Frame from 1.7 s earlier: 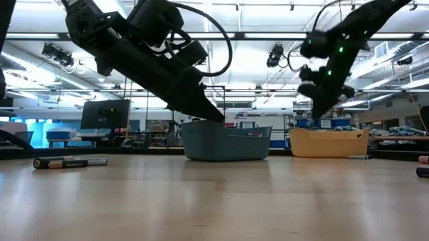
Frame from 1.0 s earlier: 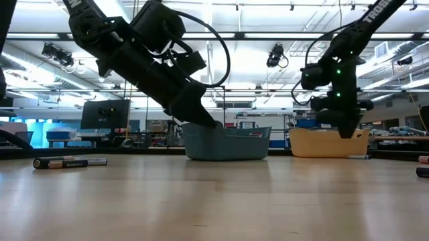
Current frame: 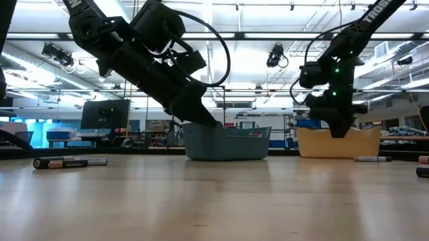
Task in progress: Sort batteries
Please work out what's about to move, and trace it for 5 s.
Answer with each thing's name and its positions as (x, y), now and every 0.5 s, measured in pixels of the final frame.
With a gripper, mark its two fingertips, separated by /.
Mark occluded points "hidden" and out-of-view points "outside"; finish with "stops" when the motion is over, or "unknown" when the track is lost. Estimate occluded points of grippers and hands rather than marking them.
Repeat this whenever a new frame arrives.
grey marker pen: (373, 159) (382, 160) (391, 162) (399, 163) (404, 164) (406, 164) (406, 164) (407, 165) stops
robot's left gripper: (215, 124)/(216, 124) (215, 124)/(216, 124) (216, 119)/(217, 119) (226, 100)/(227, 100) (230, 96)/(231, 95) (230, 95)/(231, 95) (230, 96)/(231, 95) (230, 96)/(230, 96) (229, 97)/(230, 97) stops
robot's right gripper: (336, 143)/(338, 142) (332, 141)/(336, 140) (328, 126)/(331, 125) (346, 99)/(346, 99) (417, 135)/(418, 135) (424, 148)/(424, 148) outside (400, 141)/(400, 140) outside outside outside

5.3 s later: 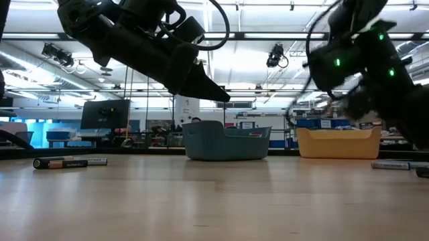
black and copper battery: hidden (389, 160) (381, 160) (373, 159) (366, 158) (359, 158) (354, 157) stops
robot's left gripper: (228, 99)/(229, 99) (234, 88)/(234, 88) (220, 107)/(220, 107) (205, 119)/(206, 119) (203, 118)/(203, 119) (216, 111)/(216, 111) (225, 116)/(225, 116) (209, 123)/(209, 124) (194, 114)/(194, 114) (205, 108)/(205, 108) (190, 121)/(190, 121)
robot's right gripper: (428, 146)/(424, 146) (340, 101)/(339, 102) (235, 95)/(237, 96) (241, 140)/(243, 140) (235, 139)/(237, 139) (230, 131)/(236, 132) (269, 118)/(270, 118) (275, 139)/(275, 139) (262, 136)/(262, 136) (270, 125)/(271, 125) (267, 135)/(267, 135)

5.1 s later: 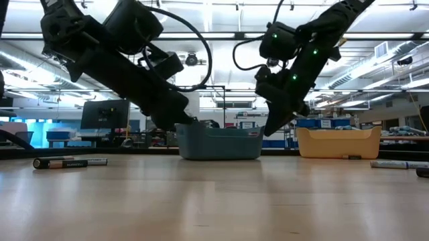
robot's left gripper: (190, 121)/(190, 121) (200, 118)/(200, 118) (190, 125)/(190, 126) (185, 119)/(186, 119) (191, 109)/(192, 109) (190, 111)/(190, 111) (189, 111)/(189, 111) (190, 110)/(190, 110) (190, 109)/(190, 109) (189, 111)/(189, 111) (187, 112)/(187, 112)
robot's right gripper: (266, 135)/(266, 135) (271, 101)/(272, 101) (275, 107)/(275, 107) (314, 112)/(314, 112) (362, 124)/(362, 124) (378, 133)/(378, 132) (366, 126)/(366, 126) (402, 121)/(402, 121) outside outside outside

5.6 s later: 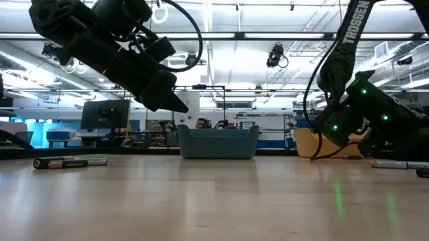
black and copper battery: hidden hidden hidden hidden (364, 163) (371, 163) (367, 163) (363, 163) (358, 162) (353, 162) (340, 152)
robot's left gripper: (187, 110)/(187, 110) (187, 110)/(187, 110) (186, 110)/(186, 110) (186, 111)/(186, 111) (187, 114)/(187, 114) (187, 114)/(187, 114) (187, 115)/(187, 115) (186, 117)/(186, 117) (186, 117)/(186, 117) (186, 117)/(186, 117) (198, 100)/(198, 100)
robot's right gripper: outside outside outside (367, 151)/(367, 151) (349, 164)/(349, 164) (356, 134)/(352, 134) (380, 148)/(362, 147) (373, 167)/(359, 166) (360, 166)/(355, 164) (356, 170)/(353, 169) (347, 166)/(344, 165)

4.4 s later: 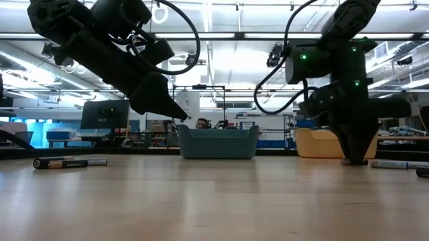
black and copper battery: (354, 162) (349, 162) (306, 110) (263, 58) (241, 26) (238, 15) (238, 12) (239, 10) (239, 7) hidden hidden
robot's left gripper: (186, 117)/(186, 117) (194, 106)/(195, 106) (206, 88)/(206, 88) (219, 42)/(219, 41) (225, 13)/(224, 3) (235, 9)/outside (248, 3)/outside outside outside outside (178, 5)/(176, 3)
robot's right gripper: (356, 169)/(352, 168) (350, 167)/(347, 166) (312, 152)/(310, 152) (256, 75)/(256, 77) (239, 20)/(238, 22) (236, 14)/(236, 17) (237, 13)/(237, 15) (237, 6)/(237, 8) (237, 2)/(236, 9) (242, 8)/(241, 18) (252, 42)/(251, 47)

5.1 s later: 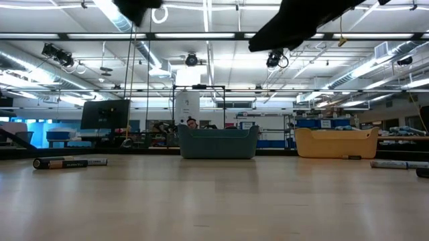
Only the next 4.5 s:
robot's left gripper: (160, 2)/outside outside outside outside outside outside outside (97, 87)/(97, 87) (106, 126)/(105, 126) (107, 148)/(103, 148)
robot's right gripper: (251, 45)/(250, 50) (248, 51)/(248, 55) (245, 61)/(247, 66) (241, 78)/(242, 82) (244, 72)/(244, 76) (246, 69)/(246, 74) (265, 41)/(262, 47) (276, 69)/(276, 70) (288, 79)/(287, 79) (289, 75)/(288, 76)

